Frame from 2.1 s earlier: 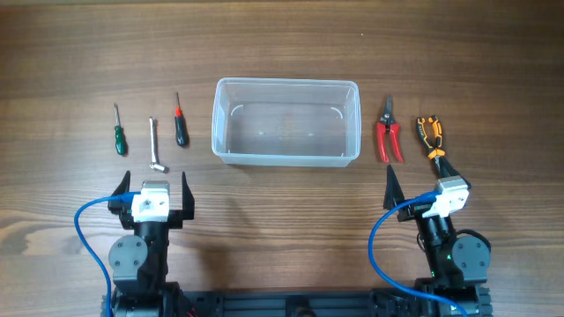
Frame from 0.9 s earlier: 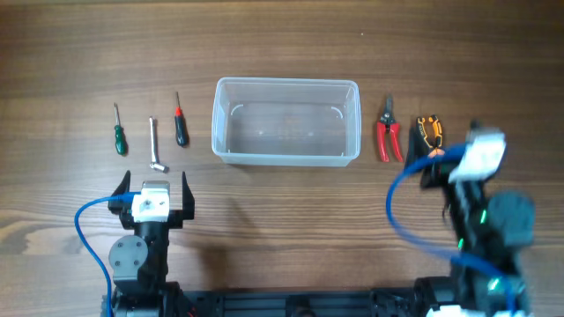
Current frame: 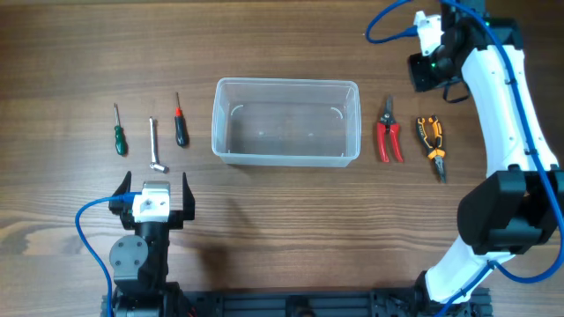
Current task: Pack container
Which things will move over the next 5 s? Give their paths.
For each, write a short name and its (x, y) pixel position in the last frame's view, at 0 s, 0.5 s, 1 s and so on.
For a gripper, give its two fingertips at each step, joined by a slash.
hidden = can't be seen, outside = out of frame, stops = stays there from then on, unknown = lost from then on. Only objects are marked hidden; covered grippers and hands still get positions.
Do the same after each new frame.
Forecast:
red-handled snips: (389, 132) (389, 132) (389, 132) (389, 132) (389, 132) (390, 132) (396, 107) (397, 59) (348, 96) (300, 133) (291, 139)
robot's right gripper: (420, 79)/(427, 77) (408, 117)/(423, 116) (396, 134)/(410, 133) (391, 147)/(404, 146) (394, 137)/(404, 136) (394, 139)/(401, 139) (396, 138)/(398, 138) (382, 61)/(385, 60) (294, 93)/(295, 90) (298, 139)/(299, 137) (296, 145)/(301, 133)

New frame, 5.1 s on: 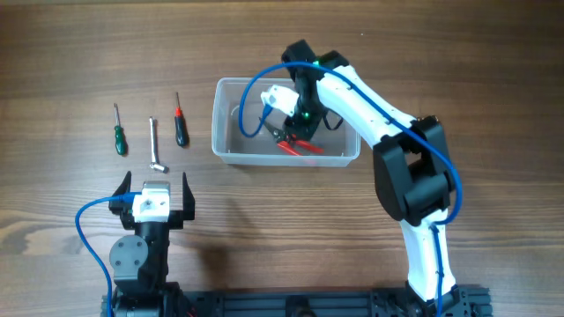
orange and black pliers: (433, 145) (433, 145) (433, 145) (433, 145) (433, 145) (432, 146) (436, 120) (436, 75) (376, 70) (344, 99) (312, 128)
robot's right gripper: (293, 137)/(298, 126) (382, 73)/(396, 68) (427, 124)/(437, 123) (415, 143)/(429, 140) (416, 136)/(434, 131) (416, 139)/(423, 136) (418, 140)/(422, 140) (419, 56)/(422, 55) (283, 77)/(284, 73) (278, 131)/(279, 128) (280, 142)/(280, 139)

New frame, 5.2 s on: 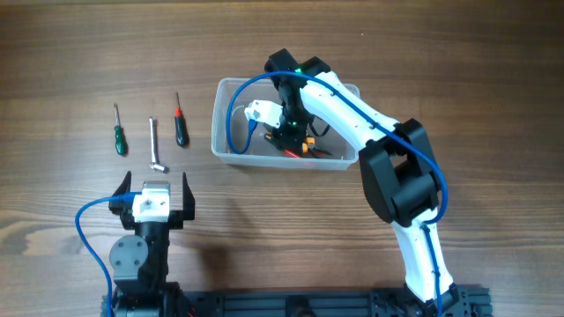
robot's left gripper: (131, 173)/(182, 175) (131, 173)/(182, 175) (132, 173)/(182, 175) (131, 173)/(182, 175) (131, 173)/(182, 175) (131, 173)/(182, 175) (137, 171)/(187, 175) (135, 162)/(184, 160) (138, 99)/(186, 99) (136, 115)/(157, 114) (154, 135)/(164, 134)
robot's right gripper: (280, 147)/(282, 143) (273, 139)/(279, 126) (340, 44)/(355, 38) (552, 64)/outside (462, 43)/(499, 44) (450, 40)/(495, 41) stops

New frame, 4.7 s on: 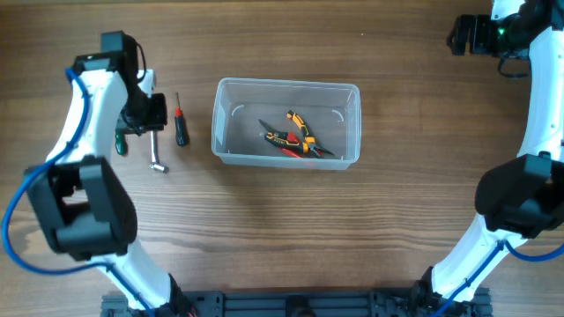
silver socket wrench: (155, 148) (155, 148) (155, 148) (156, 149) (158, 150) (153, 127) (205, 84) (294, 112) (288, 129) (285, 137) (285, 137)
robot's left gripper: (148, 131)/(160, 130) (148, 135)/(158, 134) (139, 138)/(152, 135) (150, 148)/(160, 146) (158, 148)/(158, 148) (149, 127)/(149, 127) (219, 62)/(219, 62) (309, 109)/(309, 109) (288, 133)/(288, 133) (283, 115)/(289, 133) (183, 61)/(203, 69)

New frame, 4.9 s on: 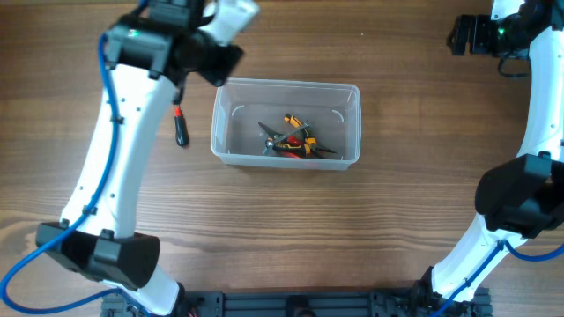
black and red screwdriver: (180, 123) (180, 123) (180, 123) (179, 123) (178, 122) (158, 69) (201, 74) (286, 118) (281, 120) (277, 122) (277, 122)
robot's left gripper: (211, 48)/(231, 63) (157, 115)/(176, 112) (174, 131)/(188, 128) (175, 140)/(189, 135) (180, 133)/(182, 133) (172, 107)/(174, 106) (210, 52)/(212, 52) (291, 112)/(292, 114) (265, 114)/(270, 129) (270, 67)/(282, 92) (110, 81)/(126, 80)

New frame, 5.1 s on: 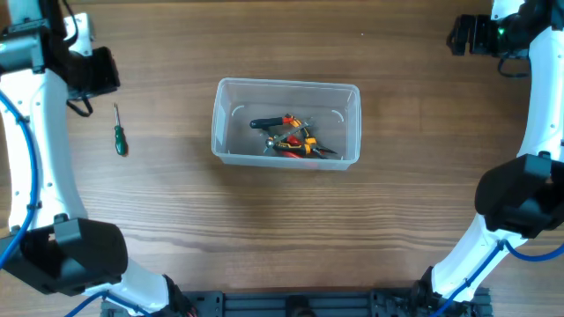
green screwdriver: (119, 133) (119, 133) (119, 133) (119, 133) (119, 133) (121, 134) (123, 136) (135, 106) hidden hidden hidden
robot's left gripper: (104, 83)/(115, 81) (100, 92)/(115, 87) (116, 122)/(128, 118) (109, 143)/(118, 139) (114, 138)/(126, 134) (123, 139)/(136, 135) (129, 141)/(131, 140) (107, 107)/(109, 107) (231, 67)/(231, 68) (291, 112)/(291, 112) (281, 126)/(284, 137)

